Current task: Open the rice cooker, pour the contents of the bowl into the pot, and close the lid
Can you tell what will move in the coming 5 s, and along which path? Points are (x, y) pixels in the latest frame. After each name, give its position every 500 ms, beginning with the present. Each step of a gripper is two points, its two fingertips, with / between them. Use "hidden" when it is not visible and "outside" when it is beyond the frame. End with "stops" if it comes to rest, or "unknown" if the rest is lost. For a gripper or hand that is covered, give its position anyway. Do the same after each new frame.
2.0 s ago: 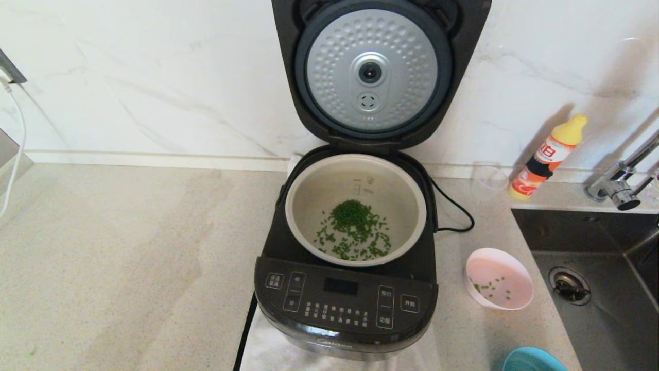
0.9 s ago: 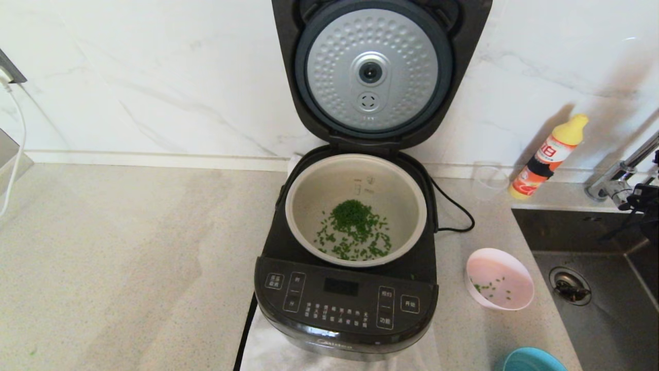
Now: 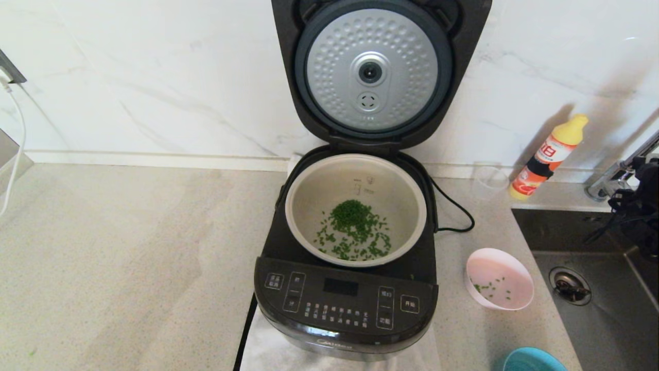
black robot gripper: (586, 241)/(609, 245) (585, 231)/(607, 235) (582, 224)/(603, 227) (576, 221)/(597, 224) (576, 228)/(596, 228) (579, 223)/(598, 221) (582, 205)/(595, 199) outside outside outside outside

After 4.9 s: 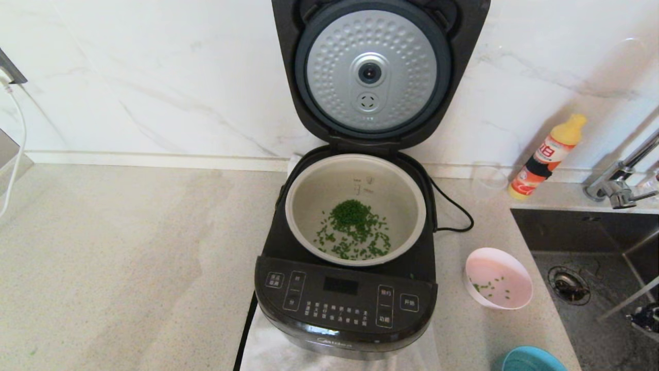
blue bowl: (535, 369) (535, 369) (535, 369) (535, 369) (534, 366) (533, 363) (530, 359) (540, 350) (557, 330) (568, 299) (565, 269)
black robot gripper: outside outside outside (540, 370)/(556, 370) (544, 370)/(557, 370) (548, 370)/(559, 370) (551, 367)/(560, 370) (566, 356)/(575, 363) (588, 333)/(597, 341) (600, 300)/(610, 307) (599, 270)/(610, 276)

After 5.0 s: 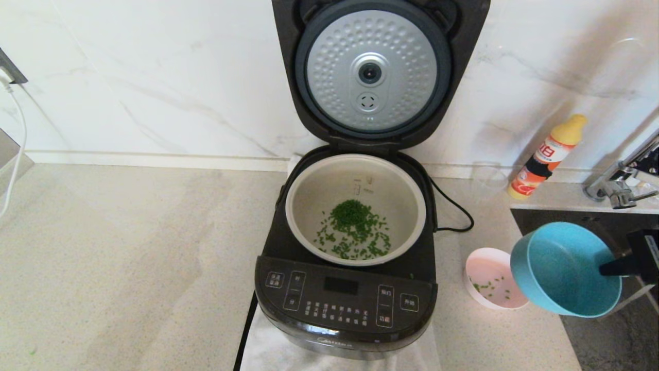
blue bowl: (565, 269) (519, 240) (475, 213) (437, 204) (399, 196) (366, 187) (358, 173) (359, 151) (357, 129) stops
black robot gripper: (599, 270)/(610, 276) (552, 239)/(563, 245) (506, 211)/(517, 217) (467, 202)/(476, 208) (427, 193)/(436, 199) (393, 184)/(401, 190) (381, 171)/(389, 177) (379, 153)/(388, 158) (374, 134)/(384, 139) (372, 129)/(381, 134) (374, 134)/(384, 138)

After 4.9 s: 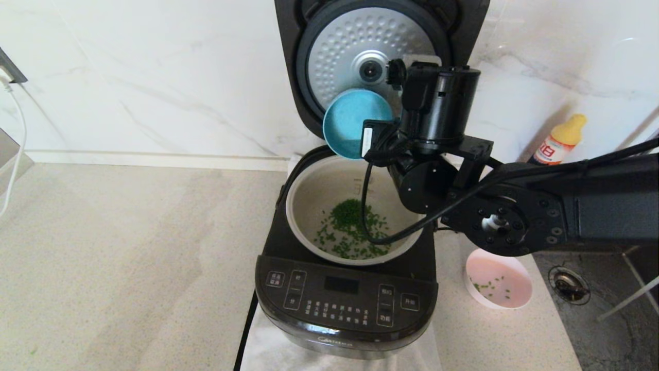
blue bowl: (358, 125) (365, 123) (369, 115) (413, 107) (529, 146) (599, 210) (647, 279) (656, 296) hidden hidden hidden
black robot gripper: (374, 134)/(383, 138) (378, 138)/(388, 141) (384, 132)/(394, 136) (433, 123)/(444, 129) (563, 156)/(575, 163) outside outside outside outside outside outside

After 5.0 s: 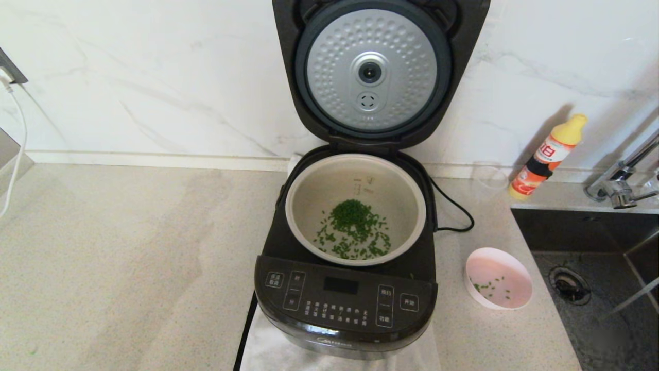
blue bowl: hidden hidden hidden hidden (658, 264) (652, 265) (621, 253) (599, 233) (541, 224) (480, 222) (439, 223)
black robot gripper: outside outside outside outside outside outside (655, 269)/(658, 277) (636, 247)/(646, 256) (578, 230)/(588, 240) (515, 223)/(525, 231) (474, 221)/(484, 228)

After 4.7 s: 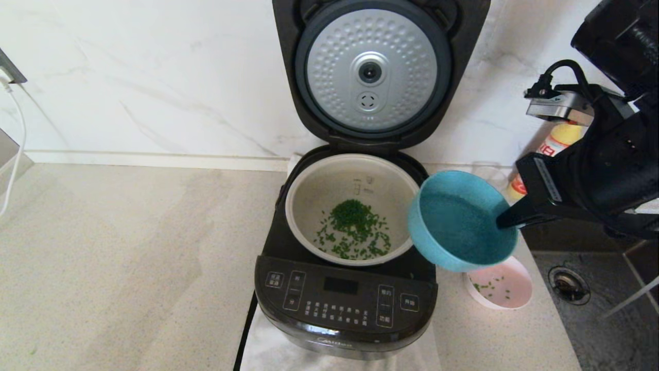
blue bowl: (462, 222) (428, 223) (393, 225) (363, 223) (352, 203) (356, 183) (358, 186) (357, 168) (356, 156) (356, 148) (356, 142)
black robot gripper: (497, 222)/(508, 229) (462, 220)/(472, 227) (427, 219)/(437, 226) (397, 214)/(406, 221) (382, 198)/(391, 205) (380, 182)/(389, 188) (382, 189)/(391, 194) (378, 178)/(388, 183) (375, 172)/(385, 176) (373, 168)/(384, 171) (373, 165)/(383, 169)

